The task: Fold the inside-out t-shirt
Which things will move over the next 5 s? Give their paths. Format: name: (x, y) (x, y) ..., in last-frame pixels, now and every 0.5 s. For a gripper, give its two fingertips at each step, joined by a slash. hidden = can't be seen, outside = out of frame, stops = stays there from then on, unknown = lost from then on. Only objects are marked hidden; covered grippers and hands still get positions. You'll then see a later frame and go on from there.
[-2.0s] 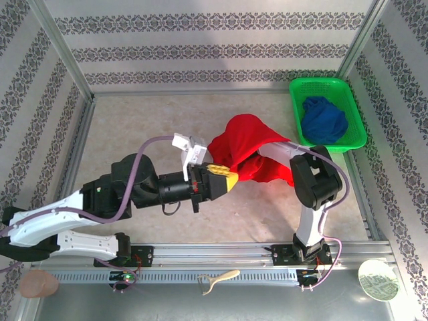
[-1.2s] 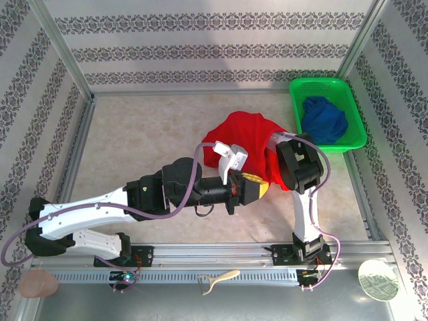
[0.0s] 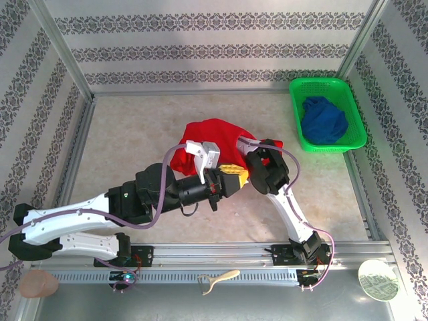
red t-shirt: (218, 148) (216, 152) (213, 157) (217, 160) (212, 142) (221, 145) (223, 149) (219, 148) (207, 126) (217, 142) (193, 150)
robot's left gripper: (248, 173)/(248, 173) (196, 124)/(196, 124) (164, 131)/(164, 131) (163, 149)/(173, 142) (181, 133)/(195, 132) (181, 152)/(198, 150) (186, 140)/(203, 143) (194, 148)/(204, 149) (186, 97)/(186, 97) (192, 114)/(192, 114) (185, 103)/(185, 103)
robot's right gripper: (223, 168)/(225, 169) (221, 170)/(222, 170) (213, 159)/(213, 159) (217, 138)/(217, 138) (214, 97)/(214, 97) (224, 93)/(224, 93) (222, 110)/(222, 110) (223, 108)/(223, 108) (252, 118)/(253, 118) (250, 120)/(252, 121) (237, 133)/(251, 135)

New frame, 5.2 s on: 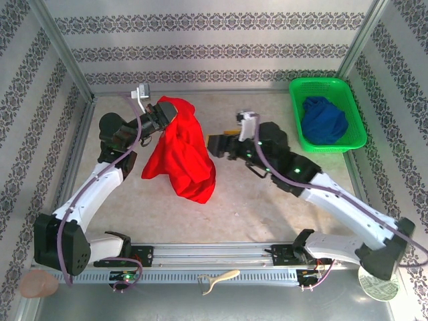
red t-shirt: (183, 154) (195, 152) (209, 157) (215, 163) (216, 166) (217, 167) (213, 166) (211, 166) (211, 168) (211, 167) (214, 175)
robot's left gripper: (183, 103)/(183, 103) (184, 113)/(184, 113) (191, 129)/(192, 128) (178, 141)/(189, 145) (185, 147)/(198, 156) (195, 145)/(195, 145) (202, 140)/(203, 140) (203, 141)/(203, 141) (204, 141)/(204, 141) (191, 145)/(197, 144) (182, 146)/(192, 147)
robot's right gripper: (208, 136)/(224, 133) (198, 123)/(198, 123) (216, 138)/(216, 138) (213, 134)/(213, 134) (208, 137)/(208, 137) (209, 139)/(209, 139) (230, 136)/(235, 140) (238, 124)/(247, 127) (214, 142)/(218, 144) (226, 133)/(227, 133) (226, 142)/(226, 142)

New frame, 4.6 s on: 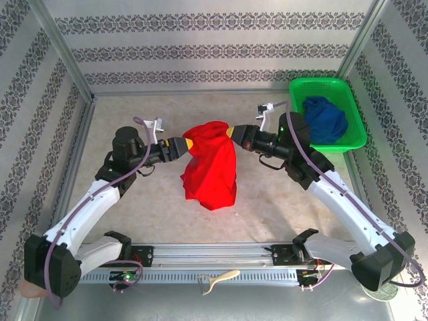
red t-shirt: (211, 167) (215, 177) (216, 175) (216, 174) (217, 173) (217, 173) (217, 173) (217, 166) (217, 163) (217, 167) (217, 172)
robot's left gripper: (185, 145)/(193, 143) (187, 148)/(197, 150) (200, 155)/(213, 157) (213, 154)/(219, 155) (208, 138)/(208, 138) (208, 131)/(208, 131) (212, 135)/(212, 135) (209, 128)/(209, 128) (193, 116)/(194, 115) (195, 116)/(204, 118) (211, 132)/(220, 132)
robot's right gripper: (228, 131)/(228, 131) (226, 145)/(226, 145) (226, 149)/(226, 149) (226, 151)/(226, 151) (237, 163)/(241, 165) (235, 140)/(246, 142) (218, 138)/(230, 139) (219, 131)/(219, 131) (233, 116)/(233, 116) (226, 123)/(226, 123) (225, 133)/(225, 133)

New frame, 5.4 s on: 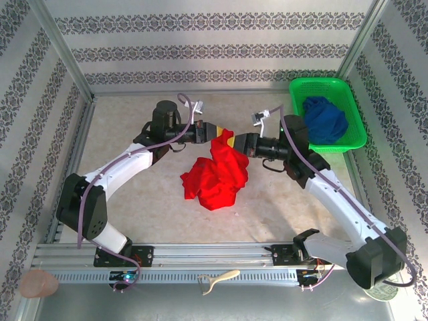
red t-shirt: (217, 174) (217, 170) (217, 167) (220, 163) (223, 154) (226, 145) (223, 112) (236, 107) (207, 143) (206, 150) (207, 151)
robot's left gripper: (223, 132)/(223, 132) (218, 118)/(218, 118) (216, 116)/(216, 116) (198, 121)/(203, 122) (202, 134)/(209, 132) (223, 133)/(228, 131) (203, 58)/(203, 58) (194, 44)/(194, 44) (185, 78)/(191, 74) (172, 118)/(183, 111) (181, 169)/(195, 164)
robot's right gripper: (228, 141)/(228, 141) (239, 149)/(247, 153) (224, 127)/(236, 126) (233, 120)/(233, 120) (232, 128)/(233, 128) (233, 126)/(233, 126) (268, 78)/(268, 78) (275, 55)/(275, 55) (238, 78)/(249, 85) (226, 157)/(241, 159) (222, 171)/(222, 171)

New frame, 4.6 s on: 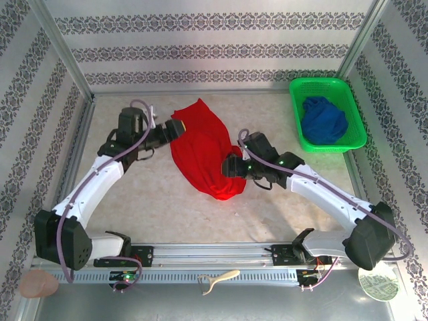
red t-shirt: (206, 151) (207, 151) (222, 131) (237, 111) (232, 121) (222, 139) (213, 156) (213, 156) (214, 156) (213, 157) (210, 158)
robot's left gripper: (173, 134)/(185, 127) (180, 168)/(194, 163) (182, 146)/(197, 141) (211, 146)/(227, 145) (202, 128)/(222, 131) (180, 151)/(201, 154) (192, 160)/(212, 170) (198, 160)/(212, 169) (204, 155)/(205, 156) (216, 139)/(216, 139) (221, 137)/(221, 137)
robot's right gripper: (225, 168)/(240, 169) (220, 158)/(220, 158) outside (245, 12)/(245, 12) (237, 12)/(237, 12) (234, 123)/(234, 123) (240, 120)/(241, 120) (243, 120)/(244, 120) (250, 122)/(250, 122) (251, 140)/(262, 147) (221, 155)/(231, 155)

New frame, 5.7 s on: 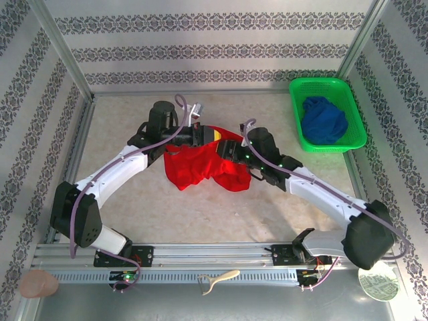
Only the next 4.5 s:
robot's left gripper: (220, 136)/(220, 136) (219, 134)/(219, 134) (218, 134)/(218, 133) (194, 130)/(194, 130) (183, 123)/(191, 118) (210, 140)/(224, 140) (211, 145)/(212, 145) (212, 122)/(212, 122) stops
robot's right gripper: (219, 146)/(230, 148) (222, 144)/(232, 147) (209, 142)/(220, 145) (218, 138)/(218, 138) (230, 137)/(230, 137) (230, 138)/(230, 138) (234, 134)/(235, 134) (235, 141)/(242, 148) (229, 130)/(242, 132) (210, 127)/(216, 128)

